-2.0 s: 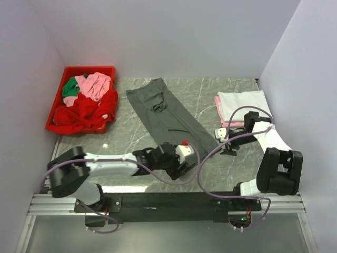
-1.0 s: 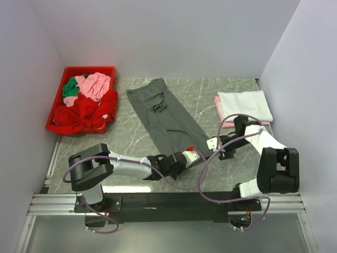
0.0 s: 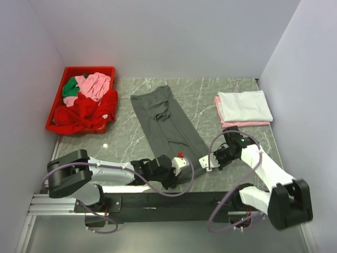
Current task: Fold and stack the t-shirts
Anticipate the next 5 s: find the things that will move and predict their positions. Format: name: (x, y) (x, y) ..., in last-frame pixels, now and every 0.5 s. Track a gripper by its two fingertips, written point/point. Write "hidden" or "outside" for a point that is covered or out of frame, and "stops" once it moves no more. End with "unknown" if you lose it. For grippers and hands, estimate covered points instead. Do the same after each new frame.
dark gray t-shirt: (168, 132) (168, 129) (168, 126) (168, 125) (166, 124) (164, 122) (163, 121) (163, 121) (163, 121) (168, 127) (174, 133)
robot's left gripper: (178, 183)/(178, 183) (167, 155)/(167, 155) (153, 128)/(153, 128) (151, 124)/(151, 124) (139, 115)/(151, 117) (145, 117)/(156, 128) (156, 151)/(160, 162) (154, 150)/(156, 155) (154, 152)/(155, 154) (155, 153)/(155, 153) (168, 174)/(168, 174)
robot's right gripper: (214, 161)/(214, 161) (203, 143)/(203, 143) (182, 114)/(182, 114) (180, 109)/(180, 109) (178, 108)/(182, 100) (197, 128)/(197, 116) (195, 139)/(192, 128) (193, 141)/(190, 131) (190, 140)/(188, 134) (190, 139)/(190, 139) (206, 165)/(206, 165)

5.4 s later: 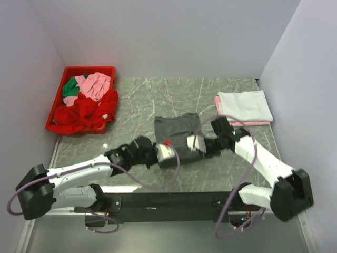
dark gray t-shirt: (179, 139) (179, 133) (178, 129) (177, 124) (176, 123) (176, 123) (176, 124) (187, 120) (207, 108) (217, 101) (220, 98)
robot's left gripper: (162, 157)/(162, 157) (155, 118)/(155, 118) (155, 111)/(155, 111) (154, 113)/(154, 113) (129, 96)/(143, 98) (124, 121)/(137, 123) (121, 124)/(134, 128) stops
robot's right gripper: (204, 154)/(204, 154) (190, 113)/(190, 113) (188, 105)/(188, 105) (187, 106)/(189, 102) (194, 103)/(202, 100) (190, 119)/(198, 119) (189, 129)/(189, 129) (203, 116)/(203, 116) (222, 104)/(222, 104) (229, 91)/(229, 91) (231, 89)/(231, 89)

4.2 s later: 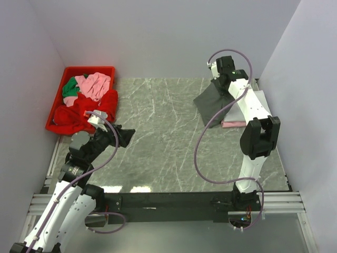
dark gray t-shirt: (215, 103) (218, 100) (222, 97) (226, 94) (231, 95) (233, 97) (236, 98) (238, 100) (240, 101) (241, 101) (243, 102)
robot's right gripper: (226, 94)/(226, 94) (229, 90)/(229, 90) (233, 88)/(233, 88) (238, 83)/(238, 83) (245, 84)/(245, 84) (248, 89)/(248, 89) (253, 90)/(253, 90) (257, 96)/(257, 96) (259, 98)/(259, 98) (258, 99)/(267, 96) (238, 102)/(247, 98)

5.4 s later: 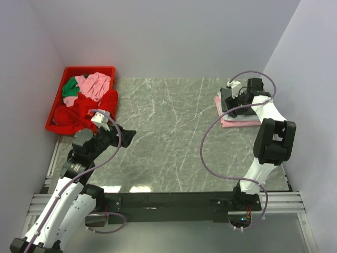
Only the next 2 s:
robot's right gripper: (229, 115)/(237, 110) (228, 116)/(236, 110) (230, 119)/(238, 112) (224, 116)/(232, 109) (218, 118)/(227, 111)

